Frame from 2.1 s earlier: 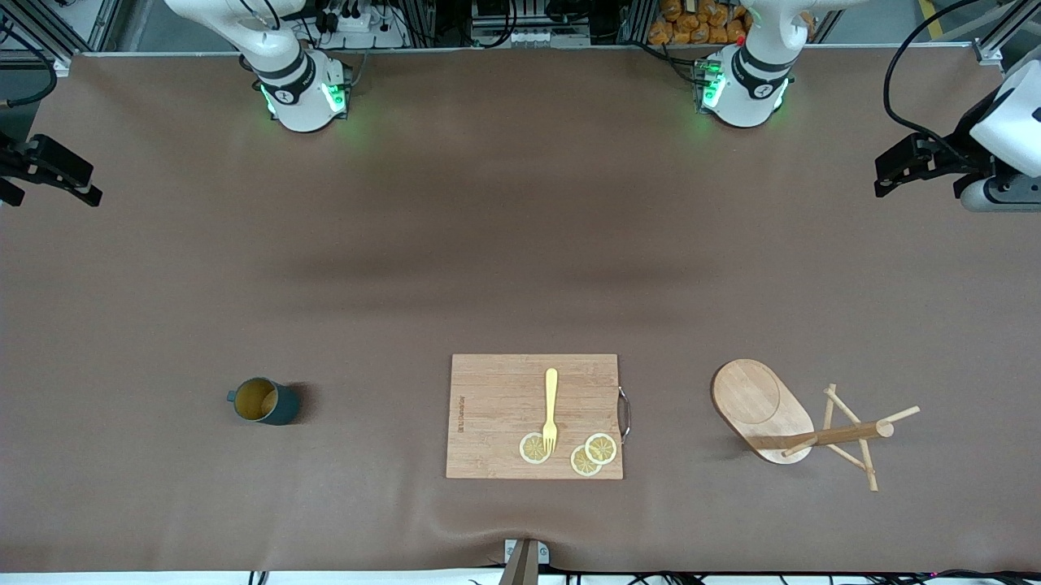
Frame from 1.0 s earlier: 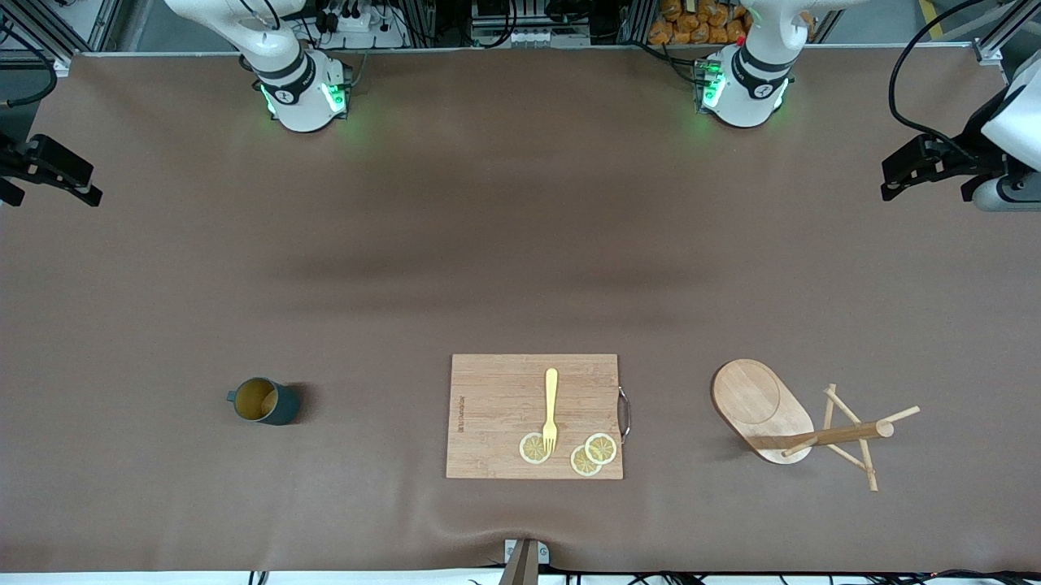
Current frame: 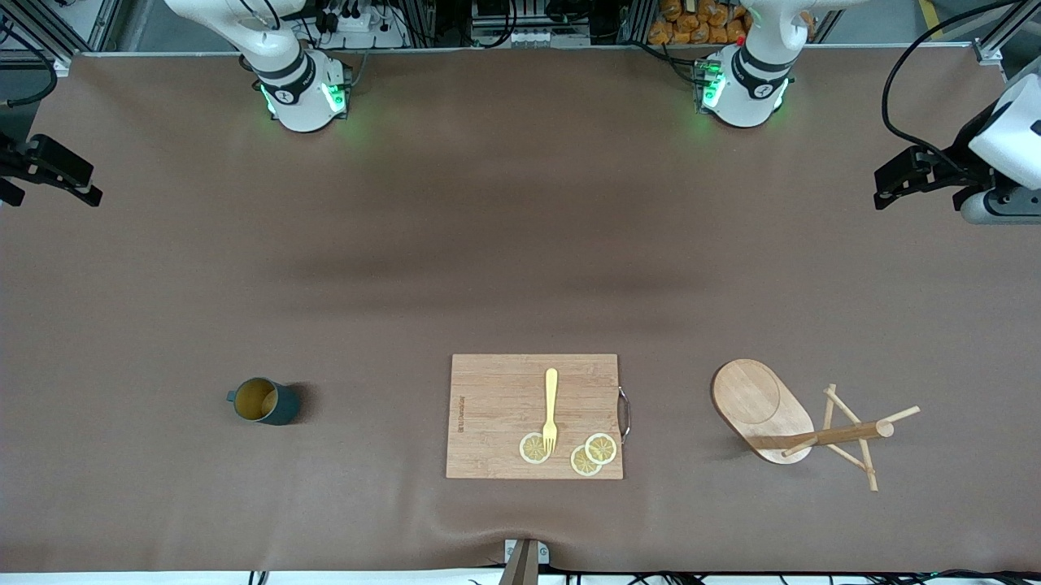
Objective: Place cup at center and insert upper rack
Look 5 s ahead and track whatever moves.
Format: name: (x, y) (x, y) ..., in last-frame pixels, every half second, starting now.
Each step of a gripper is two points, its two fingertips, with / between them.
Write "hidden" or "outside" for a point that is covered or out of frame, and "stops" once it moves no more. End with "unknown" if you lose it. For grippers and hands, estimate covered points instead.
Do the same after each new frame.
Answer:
dark teal mug: (263, 401) (263, 401) (263, 401) (263, 401) (263, 401) (263, 401) (263, 401) (263, 401) (263, 401) (263, 401) (289, 395)
robot's left gripper: (880, 204)/(952, 204) (877, 209)/(949, 209) (878, 209)/(950, 209) (878, 209)/(950, 210) (878, 209)/(950, 210) (878, 210)/(950, 211) (877, 212)/(949, 212) (871, 216)/(942, 217) (865, 220)/(936, 221) (851, 226)/(921, 230) (845, 226)/(915, 230)
robot's right gripper: (23, 200)/(96, 200) (23, 200)/(96, 200) (23, 200)/(96, 200) (23, 200)/(96, 200) (46, 211)/(116, 210) (154, 300)/(214, 294) (210, 370)/(264, 364) (255, 392)/(306, 380) (264, 396)/(313, 386) (258, 401)/(304, 395) (277, 409)/(287, 408)

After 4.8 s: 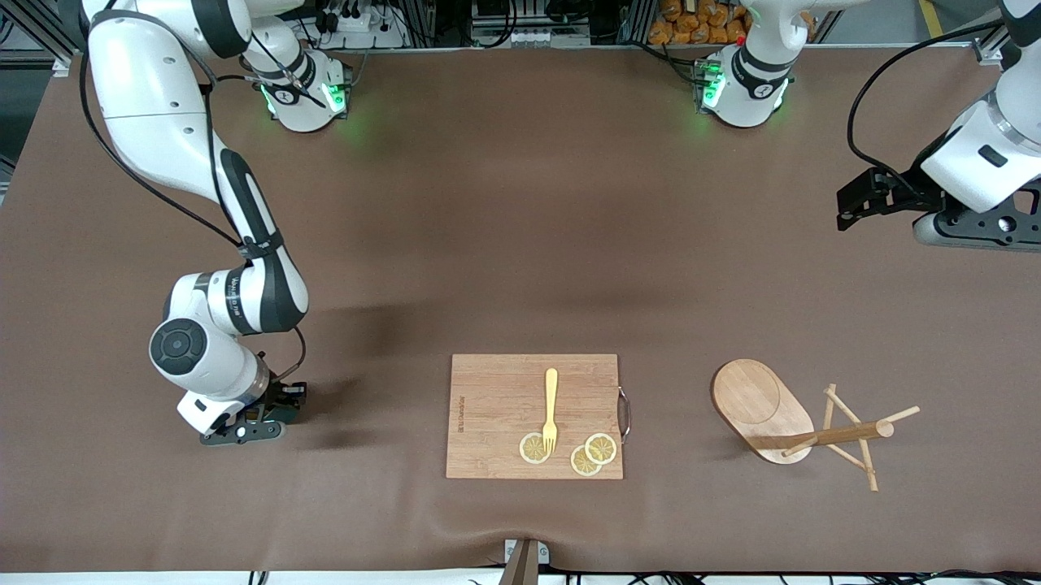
dark teal mug: (263, 401) (342, 380) (420, 359) (491, 336) (520, 298) (547, 263) stops
robot's left gripper: (842, 225)/(912, 231) (839, 222)/(909, 224) (841, 221)/(910, 222) (841, 222)/(912, 222) (837, 224)/(906, 224) (823, 229)/(891, 230) (818, 229)/(886, 231) (804, 229)/(872, 228) (765, 238)/(827, 225) (679, 249)/(735, 228) (604, 251)/(654, 226)
robot's right gripper: (270, 408)/(293, 406) (284, 409)/(286, 409) (374, 400)/(376, 399) (512, 323)/(514, 322) (558, 273)/(560, 273) (563, 265)/(566, 264) (556, 263)/(587, 260) (528, 270)/(578, 269) (402, 306)/(454, 309) (237, 315)/(293, 315) (114, 281)/(173, 275)

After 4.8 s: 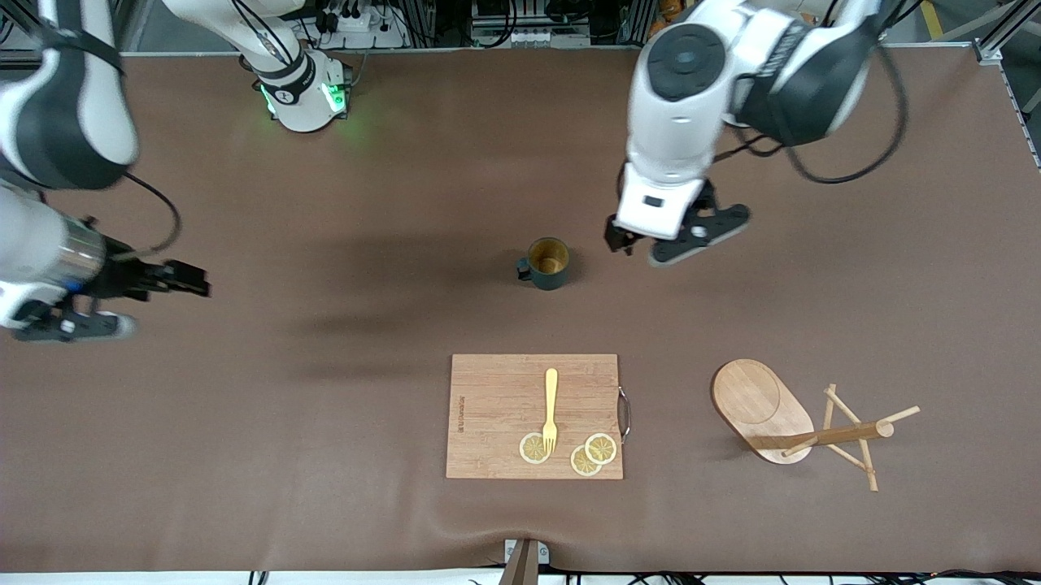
robot's left gripper: (626, 249)/(679, 225) (560, 261)/(604, 233) (510, 270)/(552, 249) (470, 254)/(508, 241) (470, 254)/(505, 241) (474, 259)/(508, 247) (482, 263)/(518, 249) (485, 267)/(519, 255) (489, 273)/(521, 261) (491, 274)/(521, 264) (498, 280)/(527, 270)
robot's right gripper: (146, 294)/(203, 290) (83, 252)/(147, 243) (23, 209)/(93, 203) (6, 203)/(78, 199) (50, 202)/(120, 200) (1, 197)/(73, 202) stops

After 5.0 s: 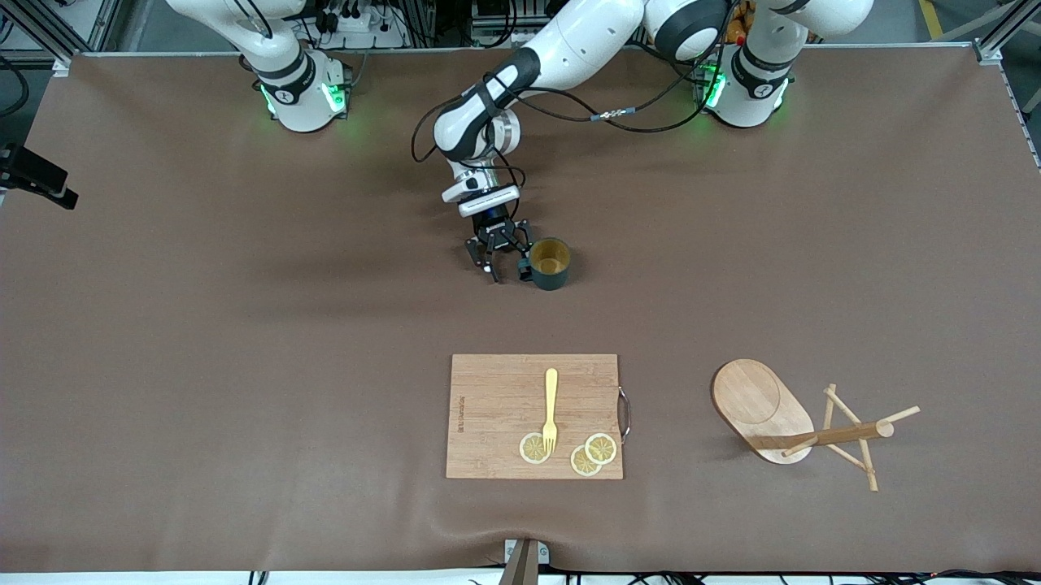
dark teal mug: (547, 263) (547, 263) (548, 264) (546, 266) (543, 265) (546, 250) (553, 234) (624, 239) (702, 267) (733, 277) (765, 288)
robot's left gripper: (498, 280)/(527, 269) (495, 281)/(525, 272) (496, 285)/(525, 275) (509, 290)/(522, 286) (520, 292)/(523, 291) (524, 285)/(526, 283) (521, 258)/(524, 257) (576, 256)/(579, 254) (644, 274)/(647, 272) (688, 293)/(690, 291) (740, 319)/(742, 316)

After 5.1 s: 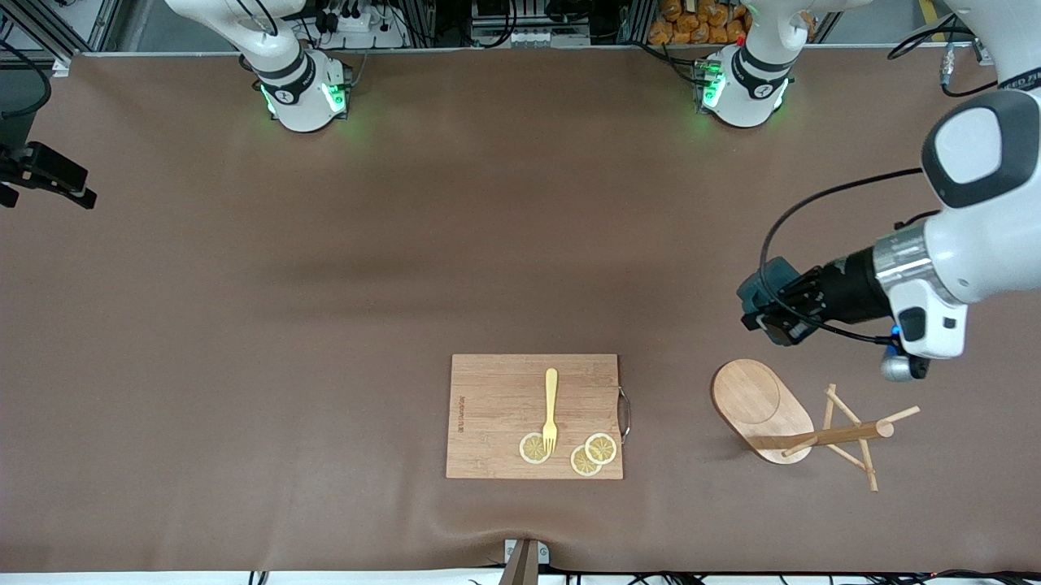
dark teal mug: (769, 289) (776, 314) (782, 340) (789, 357) (799, 366) (810, 373) (818, 381) (818, 387) (818, 394) stops
robot's left gripper: (746, 324)/(748, 321) (776, 360)/(776, 358) (776, 387)/(775, 384) (791, 397)/(790, 394) (801, 409)/(800, 406) (823, 417)/(821, 414) (829, 423)/(828, 420) (834, 425)/(832, 421) (830, 425)/(828, 422) (831, 433)/(823, 414) (846, 446)/(826, 404)

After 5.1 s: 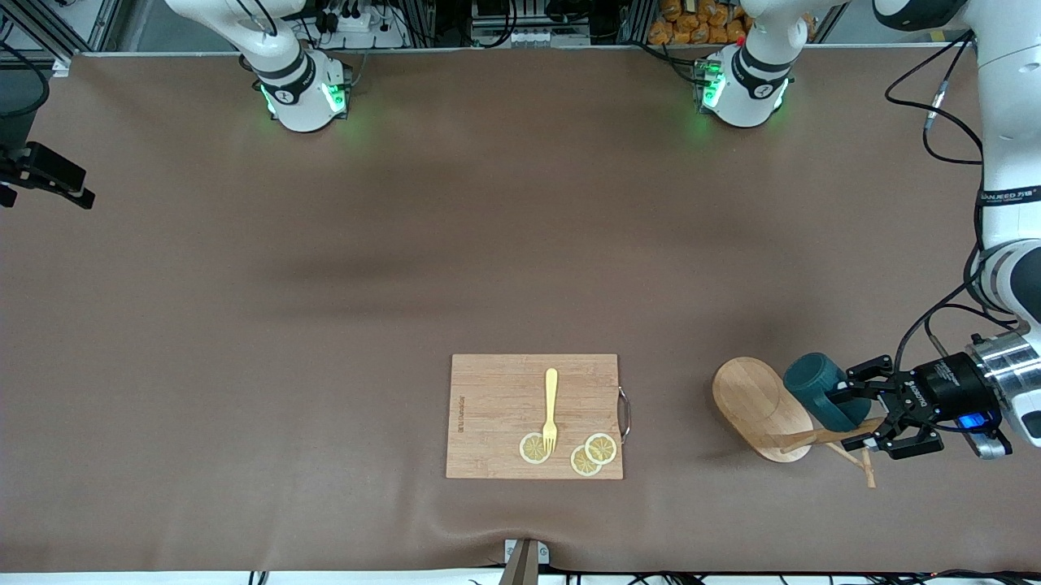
robot's left gripper: (846, 446)/(826, 404) (853, 450)/(832, 409) (860, 454)/(838, 412) (864, 449)/(846, 409) (874, 432)/(867, 395) (863, 405)/(883, 376) (855, 369)/(899, 344) (850, 319)/(910, 304) (868, 263)/(937, 255) (870, 222)/(941, 216) (879, 200)/(950, 193)

